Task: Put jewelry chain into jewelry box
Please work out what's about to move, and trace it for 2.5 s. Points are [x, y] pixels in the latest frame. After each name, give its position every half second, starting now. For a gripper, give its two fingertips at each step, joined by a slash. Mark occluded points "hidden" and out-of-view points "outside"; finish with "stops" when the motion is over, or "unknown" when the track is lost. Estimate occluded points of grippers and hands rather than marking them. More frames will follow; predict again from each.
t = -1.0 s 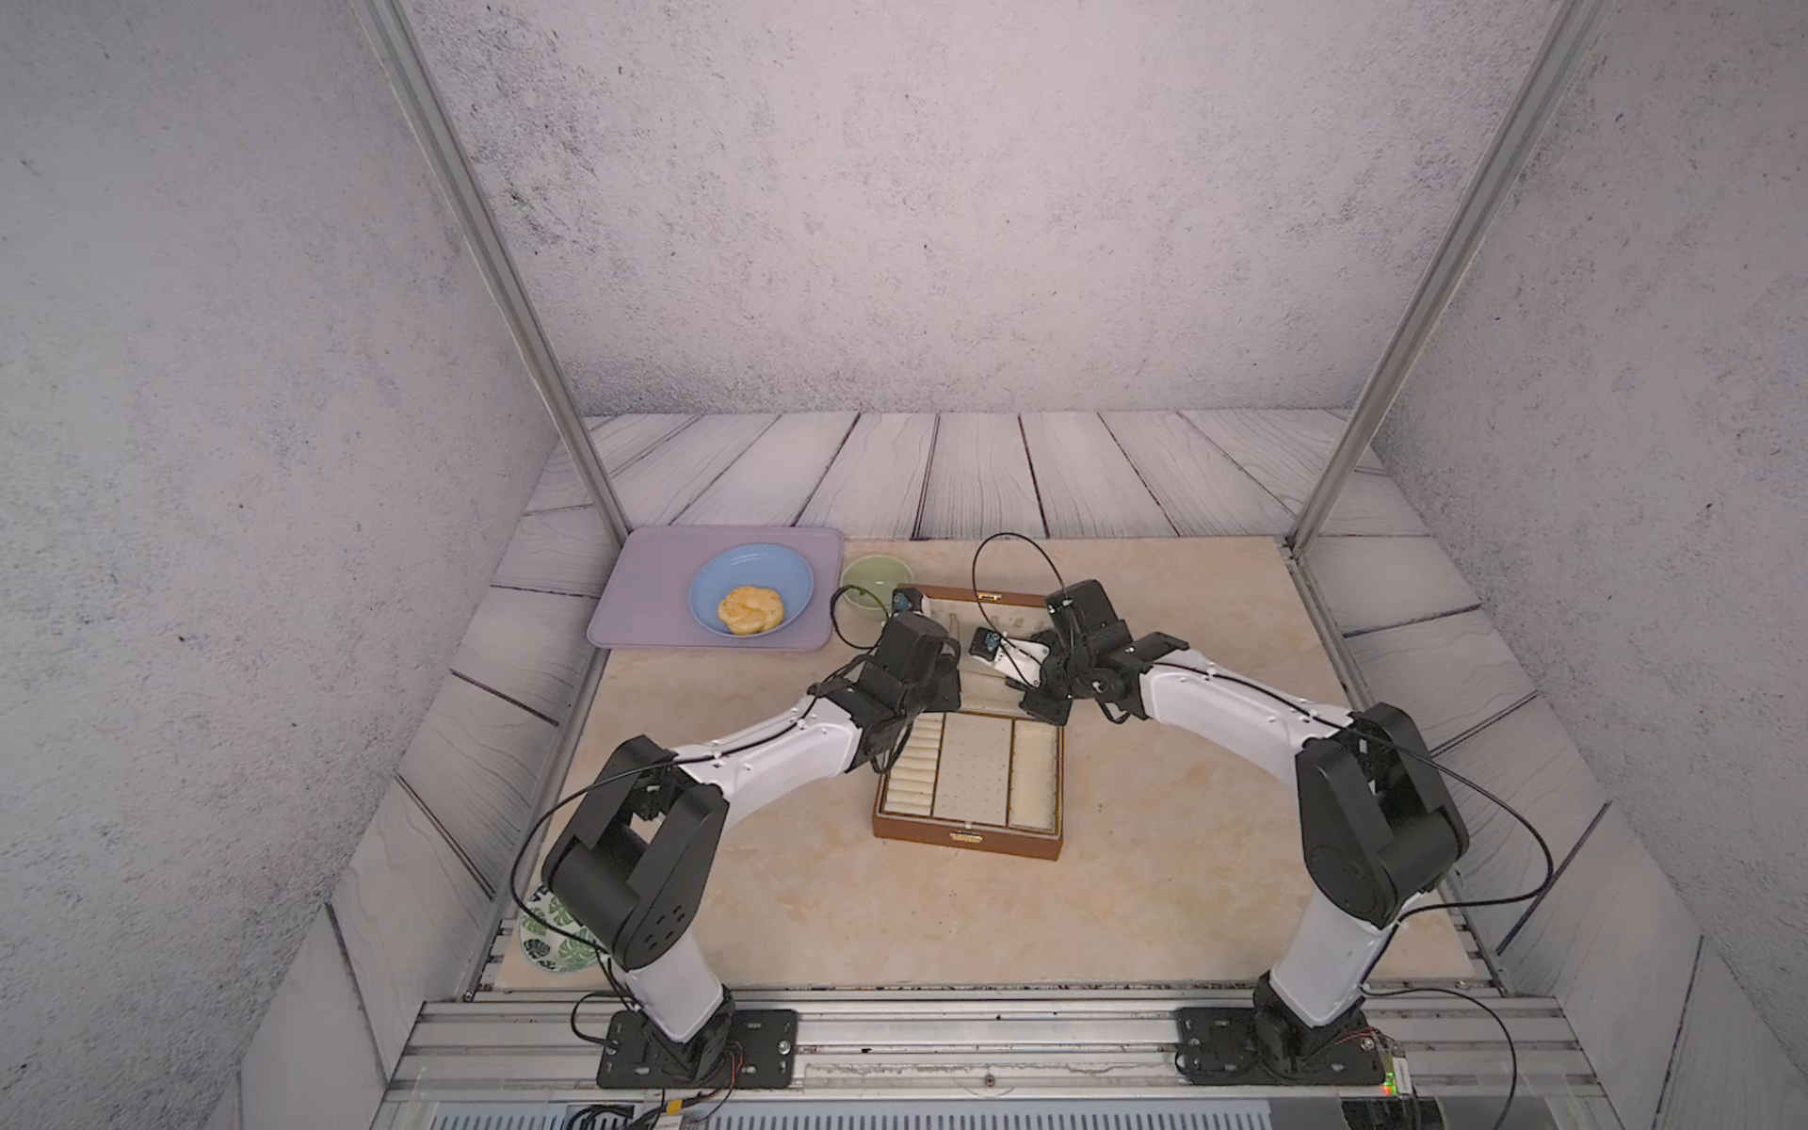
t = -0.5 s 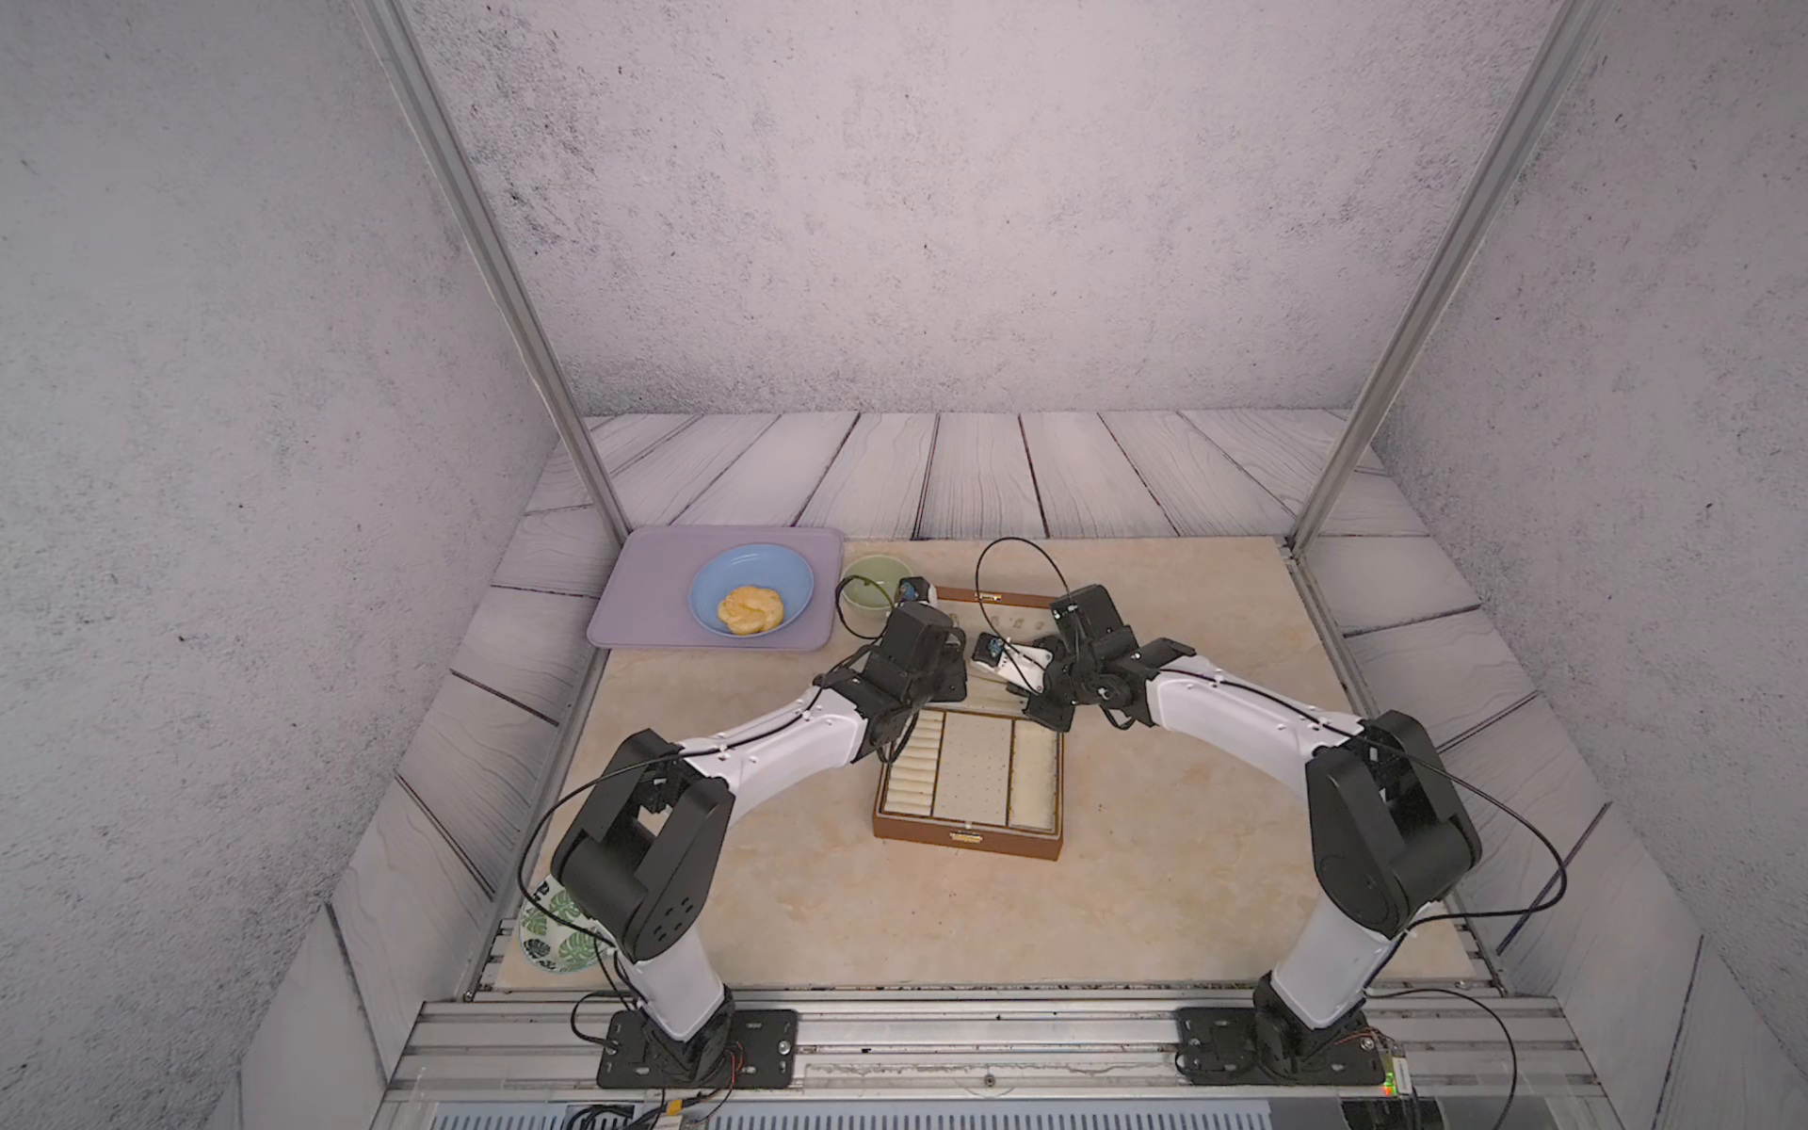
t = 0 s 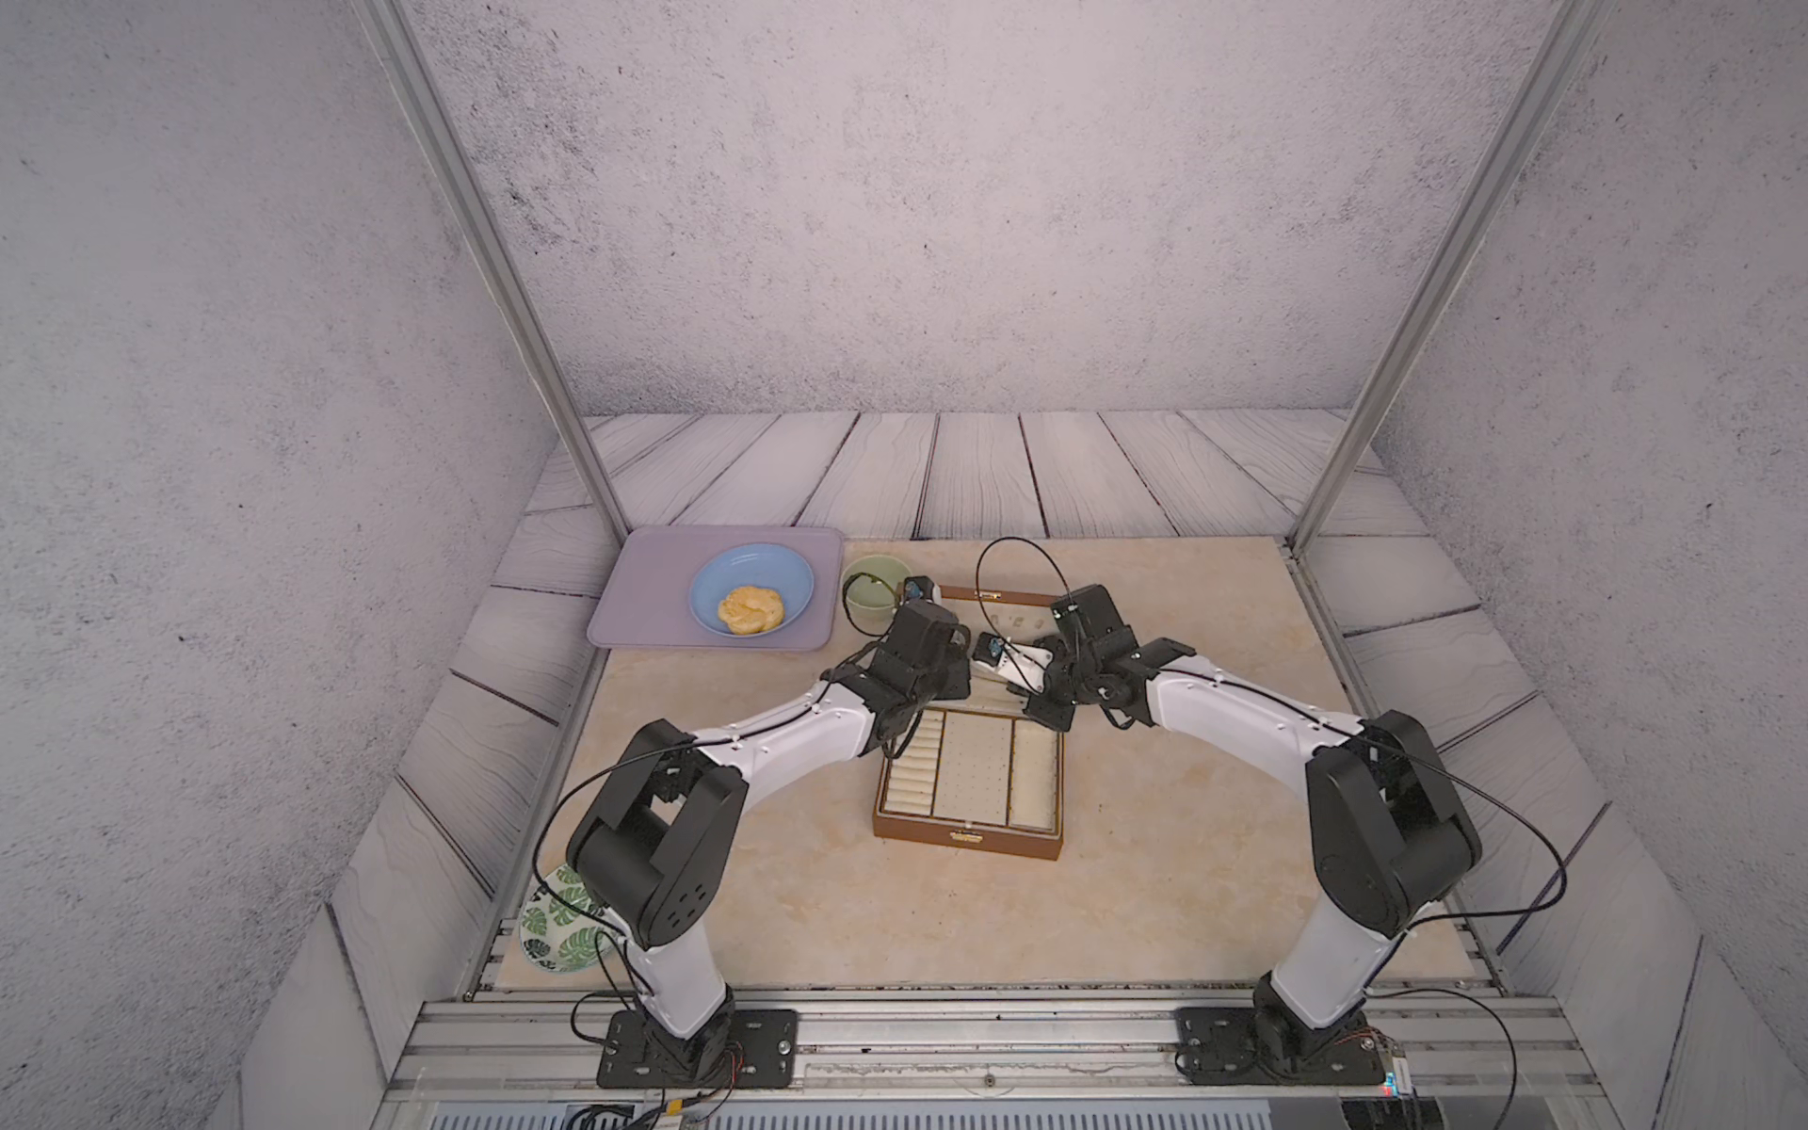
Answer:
robot's left gripper: [946, 657]/[955, 656] [940, 657]/[954, 656] [899, 642]/[933, 639] [727, 656]/[804, 639] [663, 693]/[732, 681] [682, 707]/[750, 700]
robot's right gripper: [1008, 692]/[1008, 691] [1008, 690]/[1009, 689] [997, 683]/[1024, 632] [1079, 691]/[1148, 655] [1190, 685]/[1270, 686] [1180, 700]/[1252, 702]

